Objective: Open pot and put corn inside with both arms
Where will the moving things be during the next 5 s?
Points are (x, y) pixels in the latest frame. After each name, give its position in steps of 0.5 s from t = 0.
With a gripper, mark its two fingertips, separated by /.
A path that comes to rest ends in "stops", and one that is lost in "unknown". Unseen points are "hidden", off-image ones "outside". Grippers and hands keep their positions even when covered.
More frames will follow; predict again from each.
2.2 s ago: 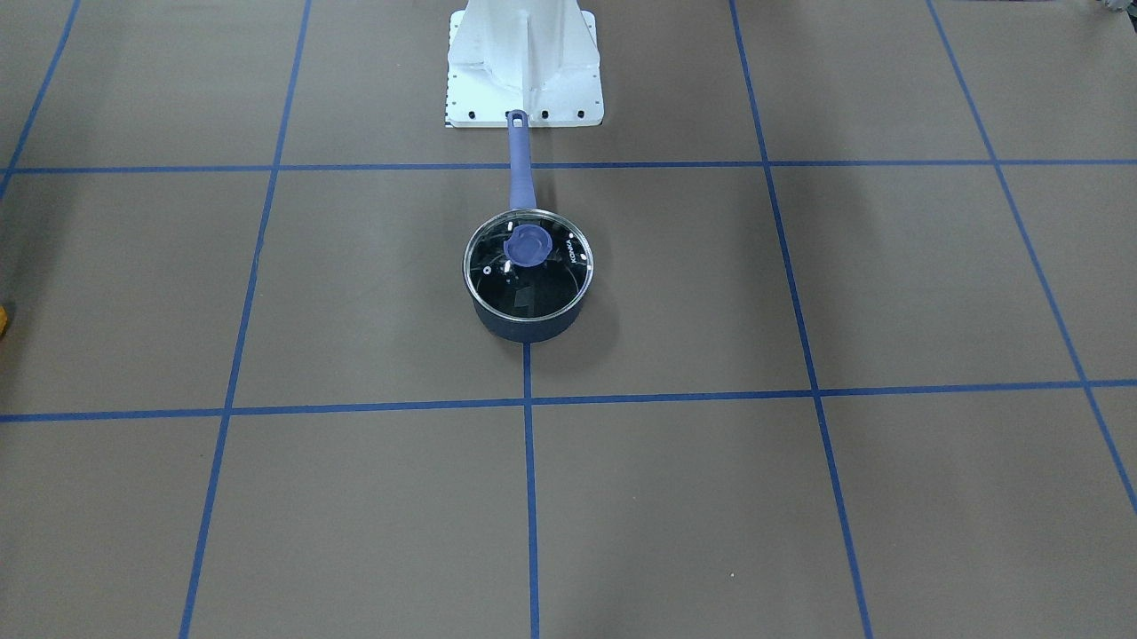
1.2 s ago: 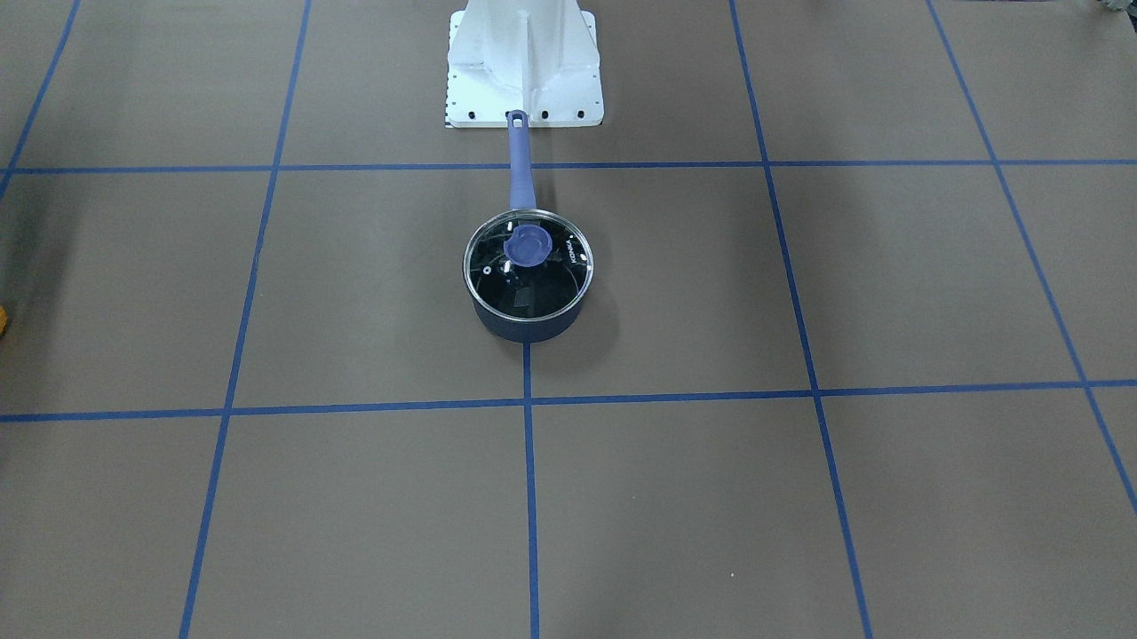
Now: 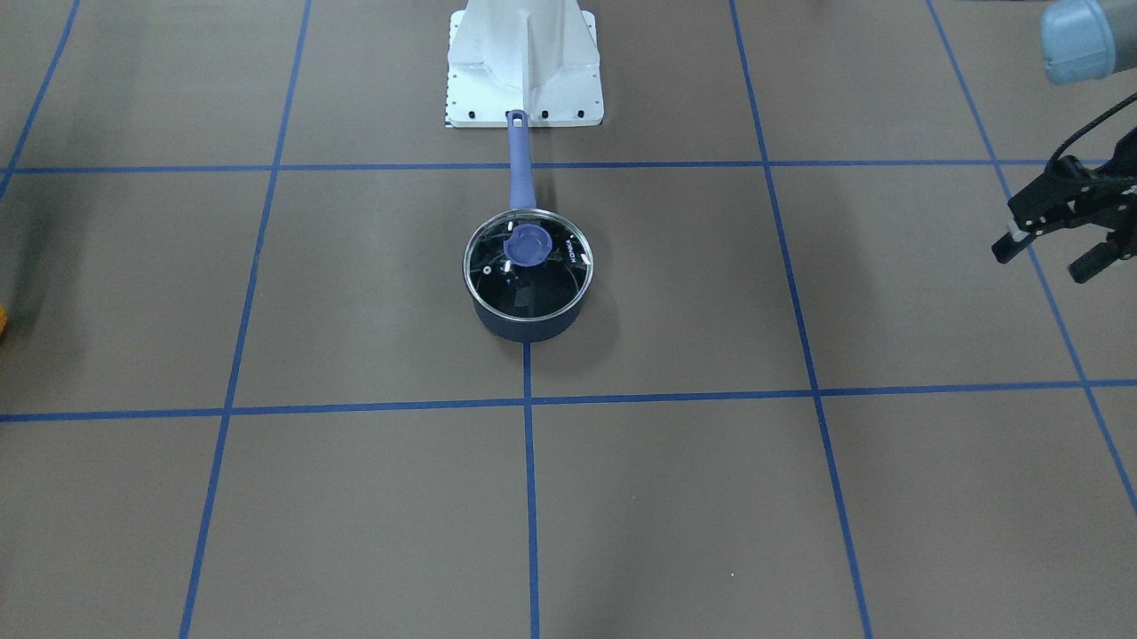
yellow corn cob: (2, 319) (2, 319) (2, 321) (2, 322) (2, 327) (3, 334) hidden hidden hidden hidden (0, 348)
robot's left gripper: (1042, 282)/(970, 264) (899, 289)/(826, 277) (776, 277)/(704, 269) (712, 265)/(640, 257) (679, 268)/(607, 260) (647, 276)/(574, 267) (604, 267)/(533, 261) (573, 258)/(505, 251) (555, 262)/(490, 256) (546, 265)/(497, 261) (542, 262)/(496, 256)

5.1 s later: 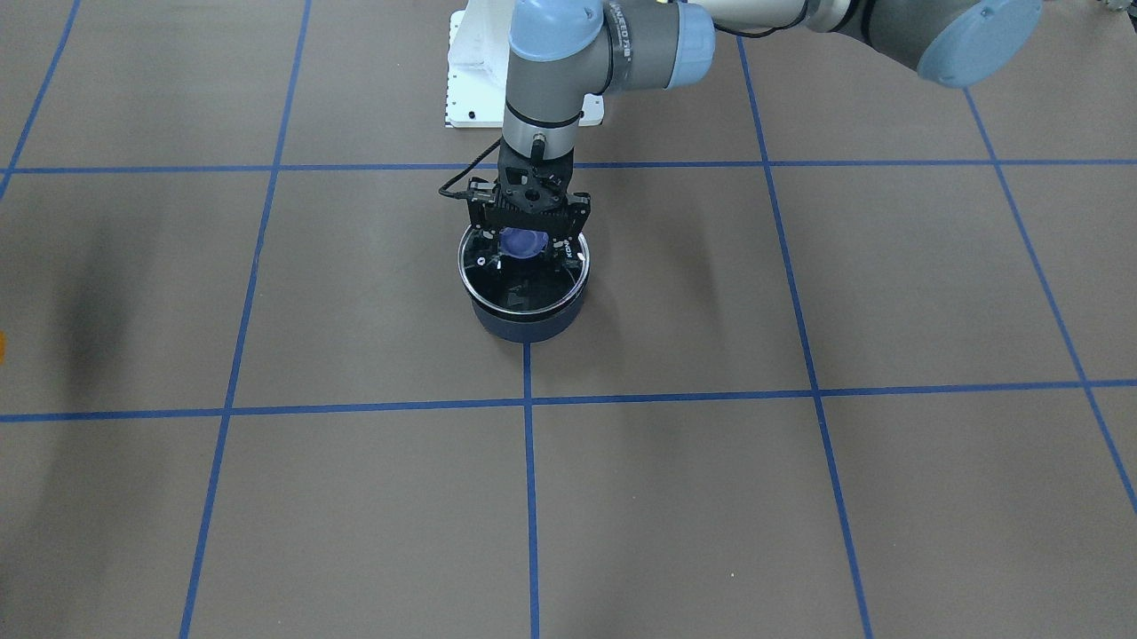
glass lid with blue knob: (524, 261) (619, 262) (714, 263) (794, 273) (870, 286) (936, 295) (945, 287) (952, 282) (950, 286) stops
yellow corn cob: (0, 348) (76, 354) (152, 359) (249, 322) (350, 276) (440, 237) (471, 232) (496, 234) (503, 251) (505, 261) (507, 271)
robot's left gripper: (543, 259)/(497, 253) (615, 241)/(567, 231) (732, 255)/(683, 242) (850, 289)/(800, 274) (935, 309)/(888, 291) (964, 302)/(921, 284) (975, 292)/(934, 275) (977, 288)/(937, 271) (974, 292)/(935, 276) (974, 295)/(929, 276) (977, 294)/(922, 269)
robot's right gripper: outside (36, 414)/(2, 407) (157, 394)/(125, 385) (257, 344)/(224, 335) (376, 287)/(343, 280) (463, 251)/(431, 246) (497, 238)/(465, 235) (511, 244)/(479, 241) (519, 261)/(488, 258) stops

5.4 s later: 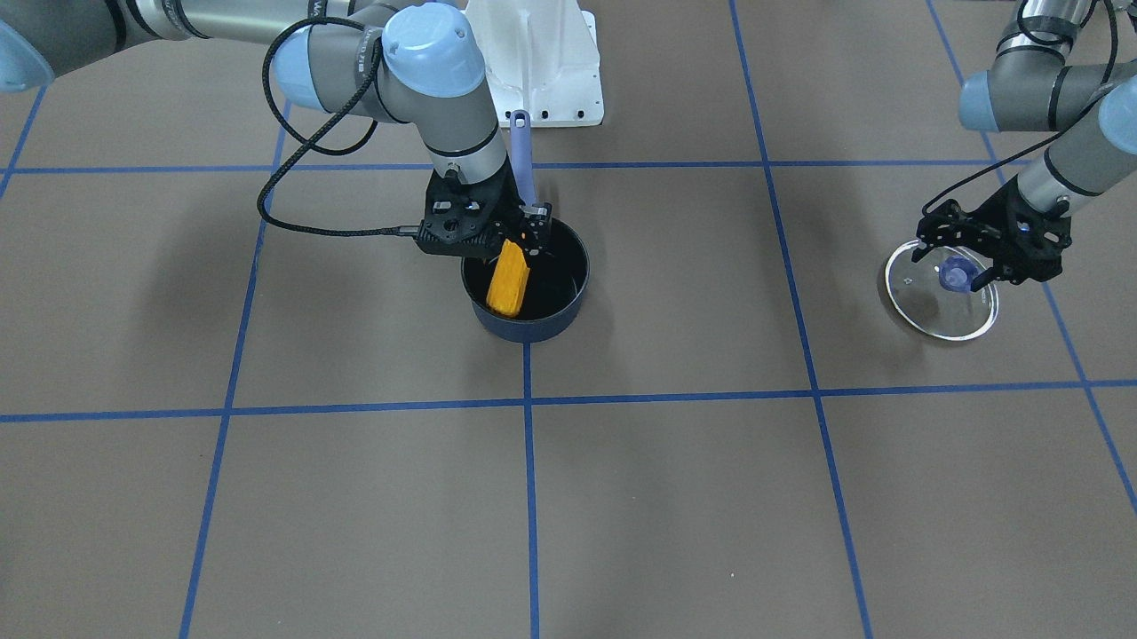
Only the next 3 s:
yellow corn cob: (508, 279) (517, 279) (527, 280) stops
robot's left gripper: (970, 288)/(916, 260) (969, 280)/(915, 252) (1010, 276)/(956, 246) (1075, 283)/(1018, 252) outside/(1091, 250) outside/(1117, 249) outside/(1119, 247)
robot's right gripper: (527, 266)/(489, 263) (533, 269)/(467, 267) (374, 338)/(302, 342) (128, 370)/(46, 383) outside outside outside

